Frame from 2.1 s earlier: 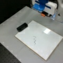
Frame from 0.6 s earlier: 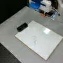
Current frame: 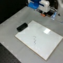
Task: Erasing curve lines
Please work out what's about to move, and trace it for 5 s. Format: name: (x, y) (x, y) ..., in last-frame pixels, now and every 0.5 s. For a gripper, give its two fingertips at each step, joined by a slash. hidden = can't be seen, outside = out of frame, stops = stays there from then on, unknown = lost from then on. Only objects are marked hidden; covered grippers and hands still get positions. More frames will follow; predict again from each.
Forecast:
gripper: (35, 10)/(42, 14) (34, 9)/(41, 13) (33, 10)/(39, 14) (32, 10)/(38, 14) (29, 12)/(36, 16) (27, 12)/(33, 16) (25, 12)/(31, 16) (24, 12)/(30, 17) (22, 13)/(28, 18) (21, 14)/(26, 18) (19, 15)/(25, 18)

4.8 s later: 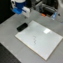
gripper: (19, 14)/(26, 18) (19, 16)/(25, 19) (18, 17)/(24, 20) (18, 18)/(24, 22) (18, 19)/(23, 23) (19, 19)/(24, 23) (19, 20)/(24, 24) (20, 22)/(24, 26) (20, 23)/(24, 27) (20, 24)/(25, 27) (21, 24)/(25, 28)

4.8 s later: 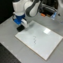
black whiteboard eraser: (22, 27) (22, 27) (22, 27) (22, 27) (22, 27) (23, 26) (25, 24) (27, 23) (30, 24) (31, 26) (31, 28)
gripper: (21, 24)/(25, 28) (21, 24)/(25, 28) (21, 24)/(25, 28) (21, 25)/(25, 29) (22, 26)/(24, 28) (22, 25)/(25, 27) (24, 22)/(26, 25) (27, 21)/(29, 24) (30, 22)/(31, 25) (31, 24)/(33, 28) (32, 26)/(33, 30)

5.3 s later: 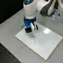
black whiteboard eraser: (31, 29) (32, 30) (32, 30) (33, 30) (34, 31) (34, 31) (35, 33) (35, 33) (35, 35) (35, 38) (35, 39)
gripper: (32, 27)/(33, 30) (32, 28)/(33, 32) (32, 28)/(33, 32) (33, 28)/(34, 32) (34, 29)/(35, 32) (35, 29)/(36, 33) (36, 31)/(37, 34) (35, 32)/(36, 35) (35, 34)/(36, 37) (35, 36)/(36, 39) (35, 37)/(36, 40)

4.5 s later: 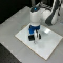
black whiteboard eraser: (35, 38) (35, 39) (35, 41) (35, 43) (36, 44) (36, 45) (37, 46) (38, 44) (38, 36) (36, 30) (34, 24)
gripper: (35, 36)/(36, 39) (35, 37)/(36, 40) (35, 39)/(36, 42) (35, 40)/(36, 44) (36, 42)/(36, 46) (36, 43)/(37, 47) (38, 44)/(38, 48) (38, 42)/(39, 46) (38, 34)/(39, 38) (37, 28)/(38, 32) (34, 22)/(36, 25)

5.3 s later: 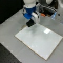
black whiteboard eraser: (32, 22) (29, 22) (28, 22) (27, 22) (25, 23) (24, 23) (23, 24) (23, 25) (23, 26) (23, 27) (23, 27)
gripper: (32, 20)/(35, 23) (29, 20)/(32, 22) (27, 21)/(30, 23) (26, 21)/(30, 23) (24, 21)/(27, 23) (22, 22)/(26, 23) (23, 22)/(26, 24) (22, 23)/(25, 25) (22, 24)/(25, 26) (22, 25)/(25, 27) (22, 25)/(25, 27)

